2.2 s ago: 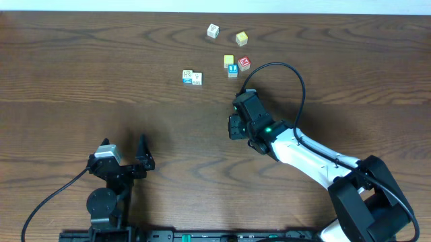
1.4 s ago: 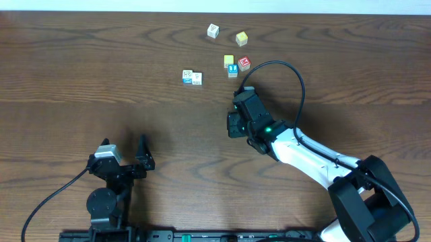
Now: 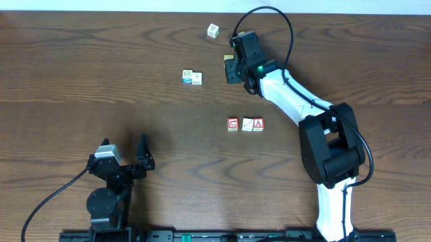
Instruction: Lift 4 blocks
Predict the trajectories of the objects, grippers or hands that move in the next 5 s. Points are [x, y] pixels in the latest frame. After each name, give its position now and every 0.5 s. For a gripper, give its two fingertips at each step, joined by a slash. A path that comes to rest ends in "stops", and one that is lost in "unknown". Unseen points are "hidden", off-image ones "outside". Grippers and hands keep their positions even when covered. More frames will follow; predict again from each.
robot's right gripper: [228, 68]/[242, 66] [228, 67]/[242, 66] [227, 61]/[240, 60] [227, 68]/[238, 67] [231, 67]/[237, 67] [232, 73]/[238, 72] [280, 67]/[289, 67] [300, 125]/[308, 126] [274, 131]/[281, 132] [269, 125]/[275, 125] [272, 121]/[279, 122]

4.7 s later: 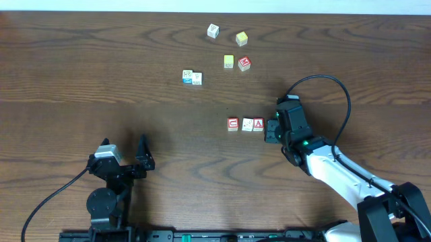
robot's right gripper: [271, 122]/[278, 122] [272, 120]/[278, 120] [268, 122]/[275, 122] [266, 120]/[272, 120] [265, 119]/[272, 119] [265, 119]/[271, 119] [264, 119]/[270, 119] [262, 119]/[269, 119] [261, 119]/[267, 119] [260, 120]/[270, 120] [261, 119]/[271, 119]

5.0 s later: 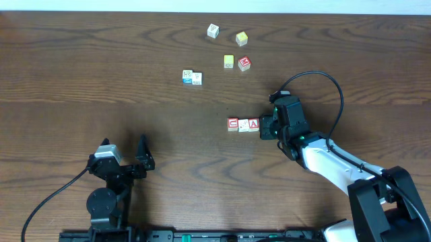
robot's left gripper: [108, 140]/[142, 136] [108, 140]/[142, 136] [108, 140]/[142, 136] [108, 140]/[142, 136] [108, 140]/[142, 136] [108, 140]/[142, 136] [108, 140]/[142, 135] [112, 138]/[145, 135] [142, 96]/[175, 102] [169, 106]/[187, 110] [178, 111]/[179, 111]
robot's right gripper: [261, 119]/[271, 119] [265, 112]/[266, 112] [278, 118]/[278, 118] [272, 122]/[272, 122] [269, 123]/[269, 123] [274, 121]/[274, 121] [280, 114]/[280, 114] [280, 118]/[280, 118] [286, 115]/[286, 115] [296, 111]/[296, 111] [296, 111]/[296, 111]

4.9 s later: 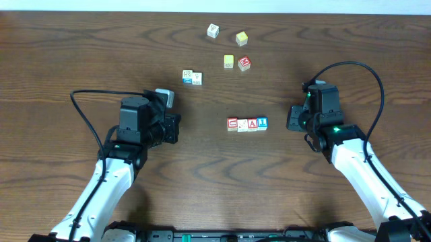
robot's left gripper: [178, 115]/[179, 115] [193, 91]/[194, 91] [209, 96]/[210, 97] [219, 93]/[220, 93] [228, 108]/[229, 109] [227, 110]/[228, 110] [228, 114]/[229, 114] [229, 114]/[230, 114] [232, 114]/[233, 114] [220, 113]/[221, 113] [219, 119]/[220, 119]

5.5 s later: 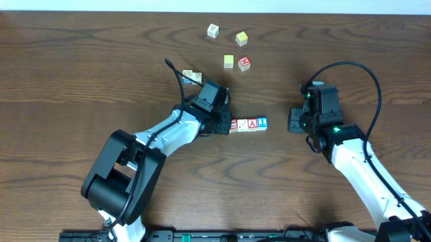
robot's right gripper: [298, 113]/[298, 113] [298, 113]/[298, 113] [298, 120]/[298, 120] [286, 125]/[286, 125] [280, 121]/[280, 121] [274, 122]/[274, 122] [274, 122]/[274, 122] [274, 121]/[274, 121] [274, 124]/[274, 124] [271, 125]/[271, 125] [268, 123]/[268, 123]

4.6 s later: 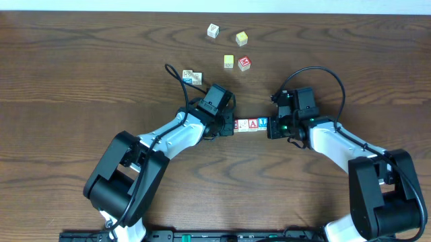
blue T block: [263, 124] [263, 123] [262, 122] [261, 121] [259, 120] [257, 120] [256, 120] [256, 120] [256, 118] [256, 116] [256, 113]
red A block: [253, 125] [253, 124] [252, 124] [251, 122] [249, 121] [248, 121] [247, 121] [246, 120] [246, 119] [246, 117] [246, 114]
white picture block: [243, 125] [243, 125] [243, 124] [241, 123] [239, 122] [238, 122] [237, 121] [237, 121] [236, 120] [236, 117] [236, 115]
red U block: [234, 126] [233, 126] [232, 125] [231, 124] [229, 123] [228, 122] [227, 122] [227, 122] [226, 121] [226, 118] [226, 115]
robot's left gripper: [226, 125]/[227, 125] [226, 125]/[227, 125] [226, 124]/[227, 124] [224, 123]/[225, 123] [223, 123]/[224, 123] [222, 122]/[223, 122] [221, 122]/[222, 122] [221, 121]/[222, 121] [220, 120]/[221, 120] [220, 114]/[221, 114] [220, 114]/[221, 114]
robot's right gripper: [268, 124]/[268, 124] [268, 123]/[268, 123] [268, 123]/[268, 123] [265, 122]/[265, 122] [264, 119]/[264, 119] [261, 120]/[261, 120] [261, 121]/[261, 121] [261, 121]/[261, 121] [260, 117]/[260, 117] [261, 114]/[261, 114] [261, 113]/[261, 113]

